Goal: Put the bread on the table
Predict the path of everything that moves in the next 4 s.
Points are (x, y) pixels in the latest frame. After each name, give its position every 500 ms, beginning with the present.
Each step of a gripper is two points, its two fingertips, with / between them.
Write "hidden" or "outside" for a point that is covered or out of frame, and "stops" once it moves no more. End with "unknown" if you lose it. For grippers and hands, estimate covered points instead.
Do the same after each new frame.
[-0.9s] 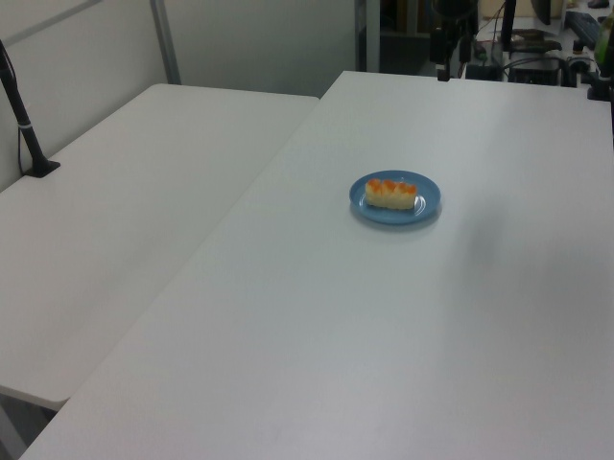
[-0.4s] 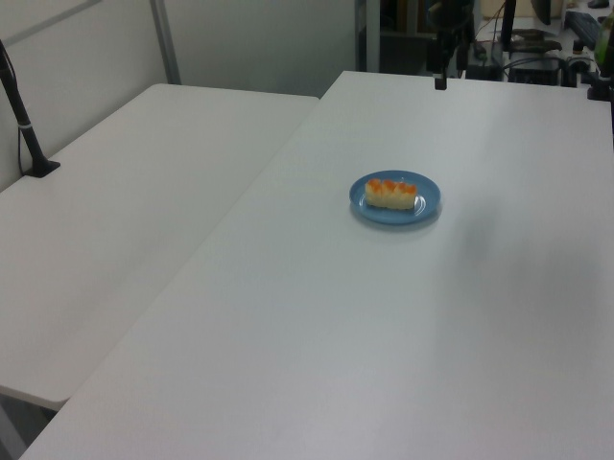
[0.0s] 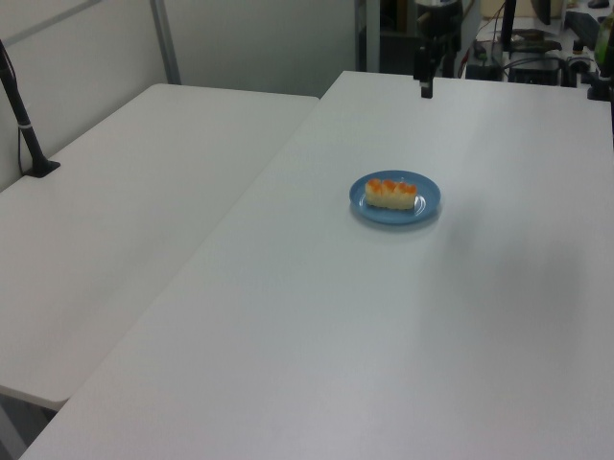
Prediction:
yellow bread with orange top: (390, 195) (390, 195) (391, 192) (391, 174) (417, 124) (430, 127) (427, 139) stops
gripper: (447, 79)/(428, 98) (408, 140)/(391, 162) (399, 184)/(386, 208) (394, 185)/(389, 195) (422, 120)/(419, 131) (437, 120)/(433, 130) (430, 131)/(422, 150) (435, 75)/(418, 92) (452, 74)/(437, 92)

